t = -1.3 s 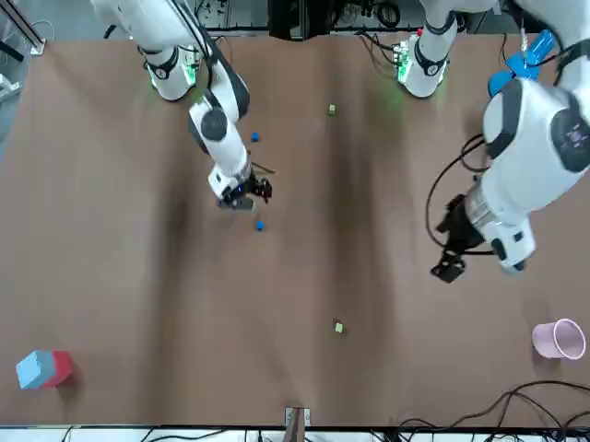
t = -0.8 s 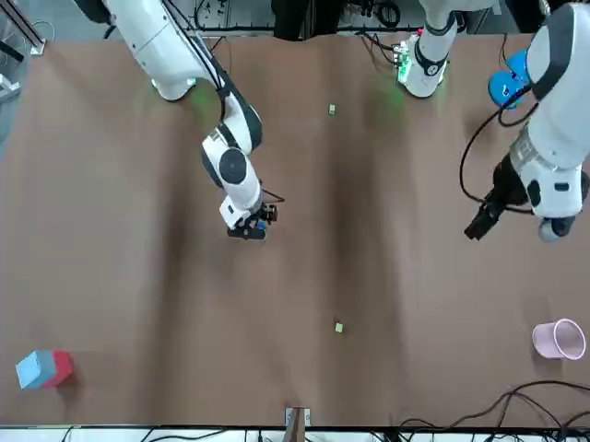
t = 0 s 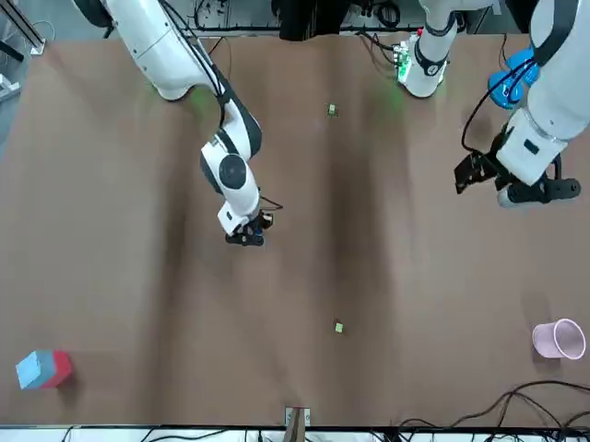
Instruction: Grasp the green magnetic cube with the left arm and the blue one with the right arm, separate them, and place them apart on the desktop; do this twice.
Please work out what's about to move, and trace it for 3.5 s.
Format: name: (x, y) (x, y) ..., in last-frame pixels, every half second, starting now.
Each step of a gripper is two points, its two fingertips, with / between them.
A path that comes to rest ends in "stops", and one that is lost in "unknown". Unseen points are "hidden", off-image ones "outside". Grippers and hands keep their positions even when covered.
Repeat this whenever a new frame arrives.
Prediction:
small blue magnetic cube: (259, 233) hidden hidden hidden (251, 348) stops
left gripper: (254, 234)/(263, 234) (244, 265)/(254, 267) (256, 298)/(265, 299) (262, 320)/(271, 318) (248, 345)/(259, 340) (212, 335)/(228, 329) (171, 317)/(192, 309) (92, 233)/(115, 228)
right gripper: (504, 196)/(525, 194) (505, 196)/(527, 195) (499, 215)/(521, 214) (499, 219)/(521, 217) (499, 222)/(521, 220) stops

